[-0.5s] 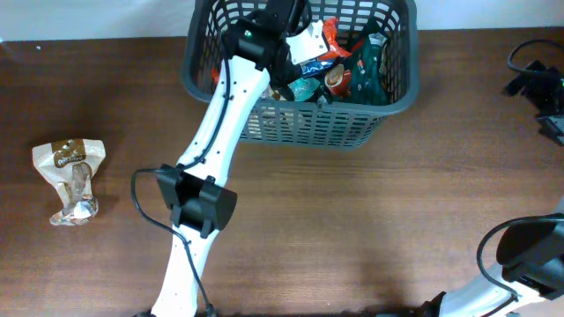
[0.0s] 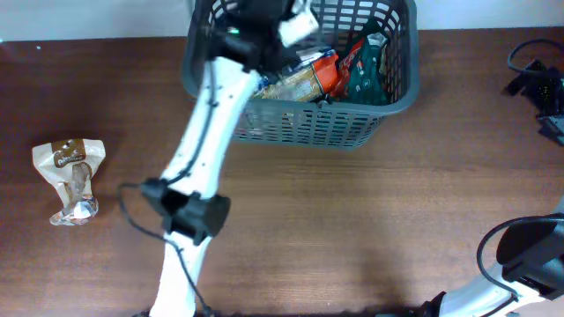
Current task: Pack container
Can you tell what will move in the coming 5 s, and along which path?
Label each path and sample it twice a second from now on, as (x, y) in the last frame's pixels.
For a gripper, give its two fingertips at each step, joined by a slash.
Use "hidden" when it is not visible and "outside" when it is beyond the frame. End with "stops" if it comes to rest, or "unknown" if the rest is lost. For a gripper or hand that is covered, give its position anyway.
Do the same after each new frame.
beige and brown pouch: (70, 178) (70, 178) (70, 178) (70, 178) (73, 168) (112, 139) (200, 104) (287, 69) (303, 61) stops
robot's left gripper: (255, 20)/(283, 59) outside/(57, 30) (47, 151)/(93, 140) (40, 181)/(84, 166) (73, 192)/(96, 185) (74, 96)/(75, 96) outside (298, 24)/(309, 65) outside (31, 64)/(89, 57) (32, 67)/(90, 60)
robot's right gripper: (504, 92)/(538, 127) (504, 92)/(538, 127) (504, 92)/(538, 127) (504, 92)/(538, 127) (504, 92)/(538, 127) (504, 92)/(538, 127) (504, 92)/(538, 127) (504, 92)/(538, 127) (504, 92)/(538, 127) (500, 89)/(535, 124) (504, 97)/(562, 124)

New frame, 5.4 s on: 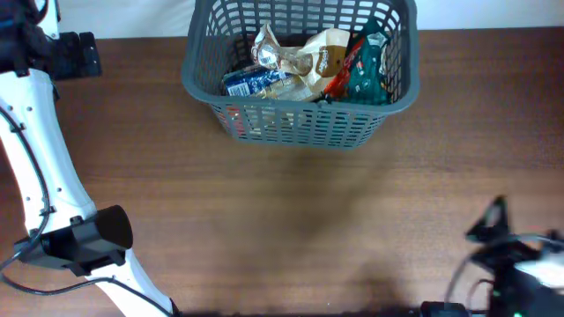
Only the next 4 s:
robot's left gripper: (32, 67)/(90, 60) (32, 67)/(90, 60) (32, 67)/(90, 60) (76, 102)/(140, 103) (151, 182)/(203, 194) (172, 203)/(217, 214) stops
robot's right gripper: (506, 195)/(556, 226) (441, 201)/(481, 224) stops

